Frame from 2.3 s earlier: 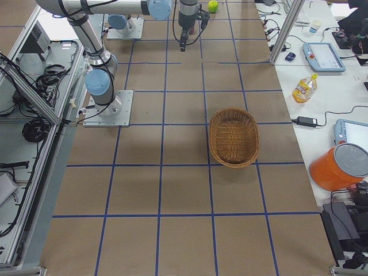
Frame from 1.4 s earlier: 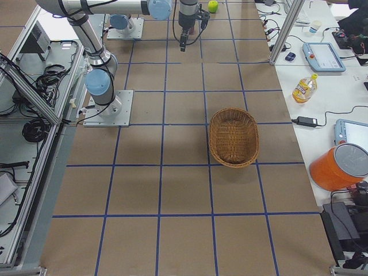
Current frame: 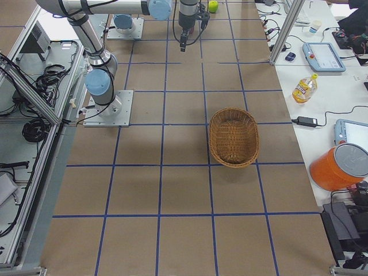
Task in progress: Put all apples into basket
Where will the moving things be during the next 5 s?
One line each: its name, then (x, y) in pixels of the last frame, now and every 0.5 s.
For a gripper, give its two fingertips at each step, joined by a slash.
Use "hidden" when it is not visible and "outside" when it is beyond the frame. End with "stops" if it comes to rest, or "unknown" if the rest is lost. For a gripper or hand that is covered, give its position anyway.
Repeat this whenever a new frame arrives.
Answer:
red apple: (190, 29) (195, 32) (199, 35) (203, 45) (206, 55) (208, 59) stops
robot's left gripper: (186, 24)/(187, 30) (190, 24)/(191, 29) (197, 35)/(200, 39) (202, 51)/(205, 55) (206, 49)/(209, 55) (211, 24)/(214, 29) (198, 7)/(199, 13) (189, 1)/(191, 7) (187, 4)/(189, 10) (185, 4)/(187, 11) (182, 5)/(185, 11)
robot's right gripper: (186, 39)/(183, 51) (186, 40)/(183, 51) (186, 40)/(183, 51) (189, 41)/(186, 53) (195, 45)/(192, 57) (205, 49)/(202, 61) (210, 46)/(207, 57) (209, 47)/(207, 57) (209, 50)/(207, 60) (210, 52)/(208, 61) (210, 53)/(208, 63)

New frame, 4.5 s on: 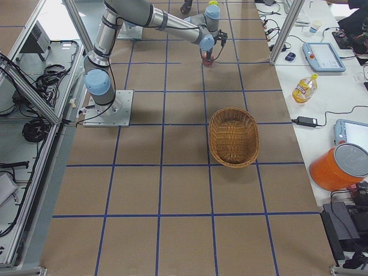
red apple: (208, 59) (208, 58) (209, 57) (214, 69) (222, 94) (230, 119) (230, 140) (229, 148) (229, 150) stops
dark purple apple: (185, 9) (185, 8) (185, 8) (188, 15) (195, 28) (203, 42) (205, 51) hidden hidden hidden hidden
robot's left gripper: (185, 4)/(187, 10) (182, 6)/(185, 12) (182, 7)/(184, 13) (184, 5)/(185, 11) (193, 21)/(196, 26) (202, 39)/(203, 45) (204, 50)/(203, 57) (208, 46)/(208, 53) (205, 44)/(206, 51) (197, 54)/(203, 60) (201, 58)/(206, 63)
robot's right gripper: (210, 52)/(208, 61) (210, 53)/(208, 63) (209, 55)/(207, 62) (214, 49)/(212, 57) (227, 70)/(225, 79) (234, 109)/(234, 119) (231, 135)/(232, 147) (230, 145)/(230, 157) (231, 133)/(232, 148) (229, 92)/(230, 106) (226, 76)/(226, 89)

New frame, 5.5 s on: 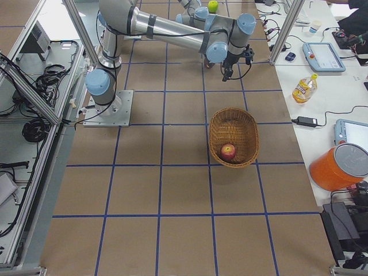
robot's left gripper: (207, 60)/(210, 66) (200, 61)/(203, 67) (196, 59)/(199, 64) (198, 41)/(201, 47) (206, 12)/(207, 18) outside/(219, 2) outside/(217, 4) (214, 5)/(214, 11) (210, 7)/(211, 13) (209, 0)/(210, 5) (209, 2)/(210, 6)
robot's right gripper: (223, 68)/(224, 80) (223, 66)/(223, 79) (224, 63)/(224, 75) (223, 57)/(222, 69) (221, 51)/(216, 61) (219, 50)/(213, 60) (218, 51)/(212, 60) (213, 55)/(207, 64) (212, 54)/(206, 63) stops

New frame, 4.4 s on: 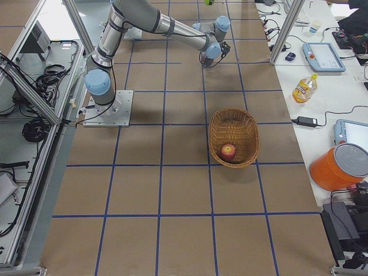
dark purple apple: (208, 59) (208, 58) (210, 59) (217, 82) (225, 105) (229, 123) (229, 130) (229, 134) stops
green apple: (209, 1) (210, 4) (211, 9) (211, 26) (211, 43) (212, 56) (212, 59) stops
robot's left gripper: (208, 1)/(209, 6) (209, 2)/(210, 5) (211, 11)/(214, 14) (215, 31)/(219, 35) (212, 48)/(216, 53) (210, 56)/(214, 62) (211, 57)/(216, 63) (215, 37)/(221, 42) (208, 3)/(213, 8) outside outside
robot's right gripper: (211, 56)/(205, 65) (210, 57)/(205, 65) (213, 55)/(209, 64) (227, 68)/(223, 79) (230, 100)/(229, 112) (231, 120)/(231, 133) (230, 128)/(231, 142) (230, 129)/(231, 142) (231, 115)/(232, 130) (229, 77)/(230, 89) (222, 55)/(221, 66)

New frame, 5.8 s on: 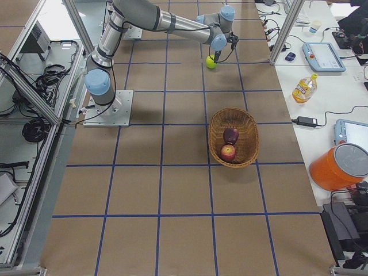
dark purple apple: (231, 135) (231, 135) (231, 135) (231, 135) (231, 135) (231, 135) (231, 136) (232, 137) (233, 139) (234, 140) (235, 141)
green apple: (212, 61) (212, 61) (213, 60) (215, 65) (221, 83) (228, 101) (231, 113) (230, 118) (228, 122) stops
robot's right gripper: (218, 53)/(215, 63) (214, 57)/(211, 67) (212, 59)/(210, 67) (218, 57)/(215, 65) (231, 72)/(228, 82) (232, 98)/(230, 109) (230, 114)/(229, 126) (228, 117)/(227, 129) (230, 114)/(228, 127) (225, 89)/(224, 103) (207, 53)/(207, 66)

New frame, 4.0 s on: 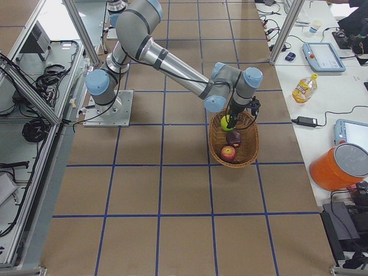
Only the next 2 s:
robot's right gripper: (229, 115)/(228, 128) (225, 91)/(224, 104) (208, 54)/(208, 67) (193, 40)/(192, 51) (189, 38)/(188, 48)

